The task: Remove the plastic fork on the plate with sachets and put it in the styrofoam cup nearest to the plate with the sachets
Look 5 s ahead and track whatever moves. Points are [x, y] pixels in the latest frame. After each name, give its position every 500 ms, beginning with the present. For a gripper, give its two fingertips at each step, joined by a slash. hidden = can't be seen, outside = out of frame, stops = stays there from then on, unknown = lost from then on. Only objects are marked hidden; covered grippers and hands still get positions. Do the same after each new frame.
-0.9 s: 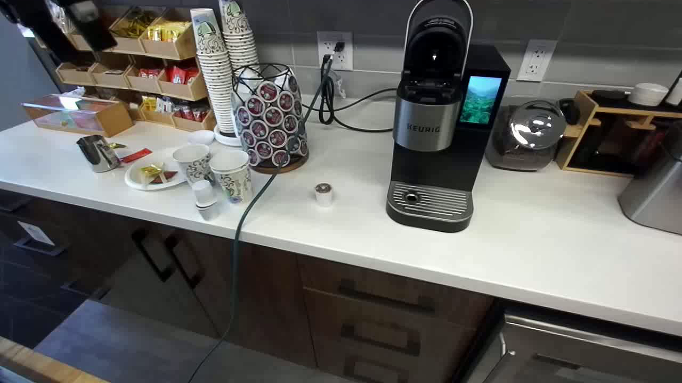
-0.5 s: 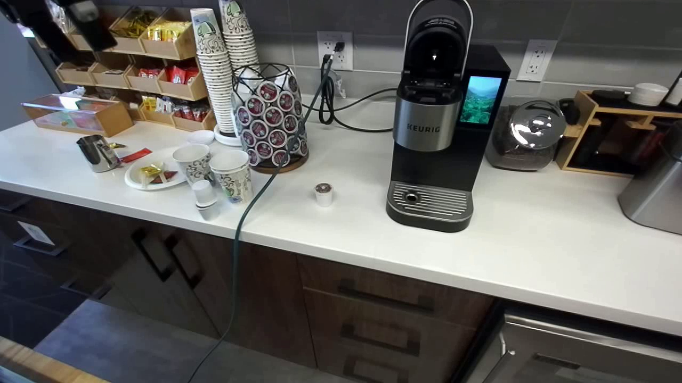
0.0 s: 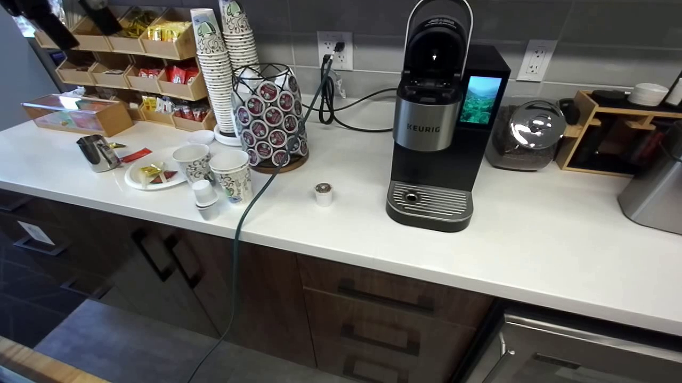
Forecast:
white plastic fork: [142, 177] [142, 177] [142, 177] [142, 177] [142, 177] [142, 177] [142, 177] [142, 177] [137, 176] [132, 171] [131, 157]
gripper: [115, 35]/[74, 49] [99, 41]/[52, 54] [100, 39]/[53, 51] [91, 65]/[43, 77] [123, 134]/[81, 144] [131, 145]/[90, 154] [146, 167]/[109, 176] [150, 183]/[131, 187] [141, 185]/[136, 186] [137, 177]/[132, 178] [136, 162]/[131, 163]

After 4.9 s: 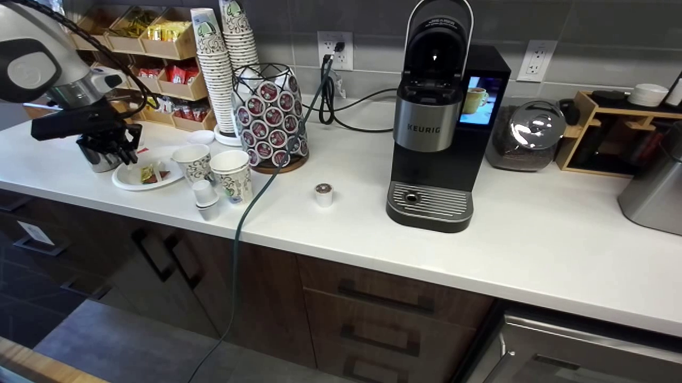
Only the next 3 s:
white plastic fork: [130, 162] [132, 144] [126, 127] [129, 114] [149, 114] [165, 125] [180, 137]
gripper: [135, 162]/[131, 163] [131, 154]/[126, 156] [99, 111]/[95, 115] [118, 113]/[114, 118] [153, 114]/[150, 118] [171, 134]/[167, 137] [180, 127]/[177, 131]

